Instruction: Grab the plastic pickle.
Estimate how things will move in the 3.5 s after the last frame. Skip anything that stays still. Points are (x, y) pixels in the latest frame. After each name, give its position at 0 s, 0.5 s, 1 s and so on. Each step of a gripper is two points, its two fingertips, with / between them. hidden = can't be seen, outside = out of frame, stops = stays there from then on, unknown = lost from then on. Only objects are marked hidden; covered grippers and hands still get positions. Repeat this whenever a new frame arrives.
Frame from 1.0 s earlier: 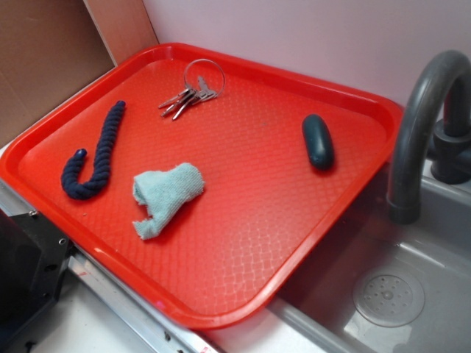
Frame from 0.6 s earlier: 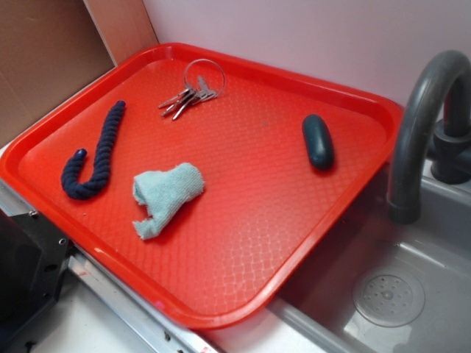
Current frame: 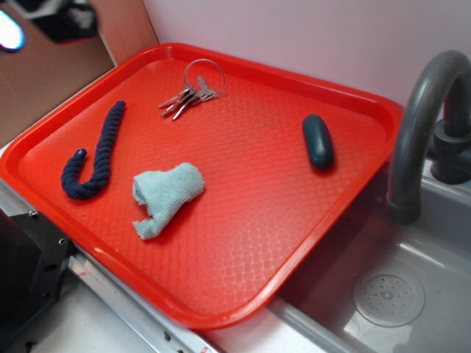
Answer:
dark green plastic pickle: (318, 142) (318, 142) (318, 142) (319, 142) (322, 140) (323, 141) (296, 142) (155, 68)
robot's right gripper: (29, 35)/(88, 21) (166, 70)/(231, 49) (256, 86)/(322, 66) (291, 117)/(355, 103) (309, 150)/(372, 141) (326, 148)/(367, 143) (288, 135)/(330, 131) (163, 59)/(197, 51)

